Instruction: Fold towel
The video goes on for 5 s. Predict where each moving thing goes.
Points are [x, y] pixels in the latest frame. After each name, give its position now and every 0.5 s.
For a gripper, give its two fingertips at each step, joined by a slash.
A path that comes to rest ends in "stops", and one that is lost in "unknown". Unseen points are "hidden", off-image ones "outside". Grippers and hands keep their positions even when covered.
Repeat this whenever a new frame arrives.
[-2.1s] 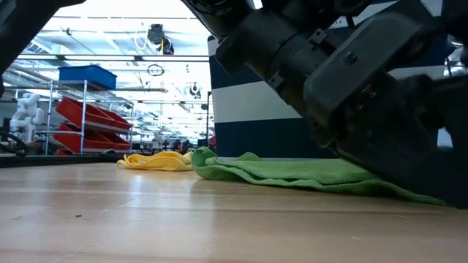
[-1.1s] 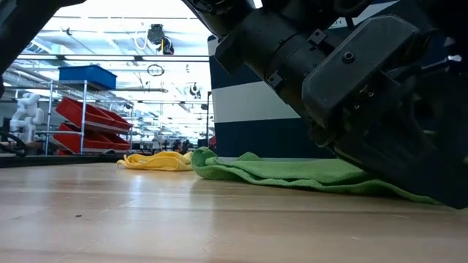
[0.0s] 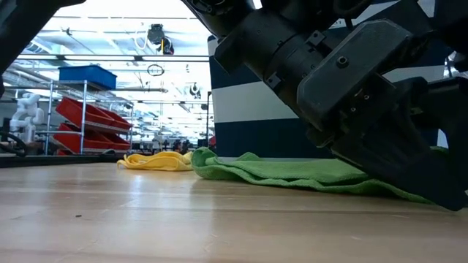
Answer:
green towel: [341, 177] [357, 178] [363, 178] stops
robot's left gripper: [442, 185]/[460, 187] [446, 184]/[465, 185] [442, 186]/[460, 187] [438, 188]/[455, 190] [429, 192]/[446, 194] [418, 199]/[432, 202] [381, 226]/[388, 232] [350, 239]/[351, 247] [350, 240]/[351, 249] [352, 239]/[352, 252] [330, 182]/[326, 195]
robot's right gripper: outside/[446, 194] outside outside outside outside outside outside outside outside outside outside

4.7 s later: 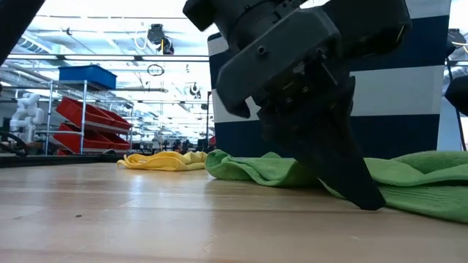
green towel: [363, 180] [365, 181] [366, 181] [366, 181] [366, 181] [366, 181] [364, 179] [386, 141] [451, 48] [328, 61] [383, 72]
robot's left gripper: [348, 222]/[348, 236] [324, 180]/[318, 195] [441, 117]/[455, 130] [463, 146]/outside [464, 146]/outside [461, 185]/outside [465, 216]/outside [420, 59]/[420, 59] outside outside outside

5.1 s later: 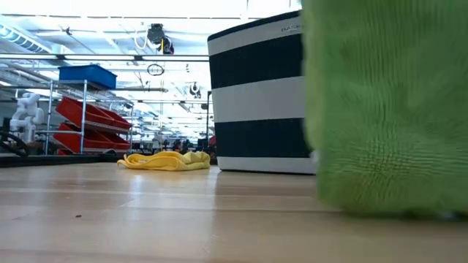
green towel: [406, 73] [334, 80] [294, 62] [362, 75] [426, 79] [436, 82] [369, 80] [343, 75] [375, 80] [352, 92] [351, 92]

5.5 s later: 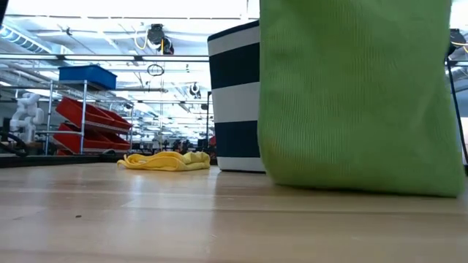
green towel: [358, 88] [377, 112] [388, 132] [370, 134] [357, 139] [359, 157] [361, 165] stops
navy and white striped basket: [329, 94] [333, 92] [336, 91] [337, 94] [337, 94] [339, 95] stops
robot's left gripper: outside [318, 43]/[318, 43] [349, 44]/[349, 44] [336, 79]/[333, 79] [322, 91]/[315, 96] [299, 102]/[291, 109] [305, 97]/[295, 103] [325, 60]/[312, 55] outside outside outside
robot's right gripper: outside outside outside [418, 27]/[416, 27] [387, 48]/[370, 47] [391, 52]/[358, 53] outside outside outside outside outside

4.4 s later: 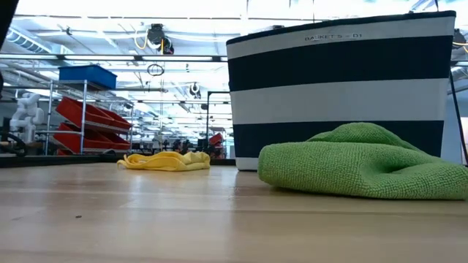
robot's left gripper: outside outside outside outside [112, 2]/outside [119, 31]/[101, 16] [141, 55]/[125, 42] [158, 80]/[145, 69] [170, 90]/[158, 78] stops
robot's right gripper: outside outside outside outside outside outside outside outside outside outside outside/[443, 181]

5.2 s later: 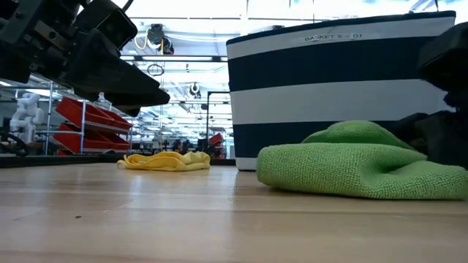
green towel: [358, 164] [331, 164] [340, 109] [352, 48] [350, 54] [344, 75] [329, 120] [319, 152] [319, 152] [321, 152] [347, 121]
robot's left gripper: [169, 90]/[158, 78] [170, 90]/[159, 78] [170, 90]/[159, 78] [170, 90]/[159, 78] [170, 90]/[159, 78] [172, 91]/[162, 80] [172, 92]/[162, 80] [179, 79]/[169, 66] [275, 85]/[276, 74] [310, 100]/[326, 87] [340, 69]/[341, 68]
robot's right gripper: outside/[430, 186] [400, 193]/[392, 192] [369, 26]/[369, 26] outside outside outside [371, 21]/[342, 40] [414, 18]/[371, 46] [406, 33]/[371, 57] [408, 63]/[373, 81] outside/[415, 87]

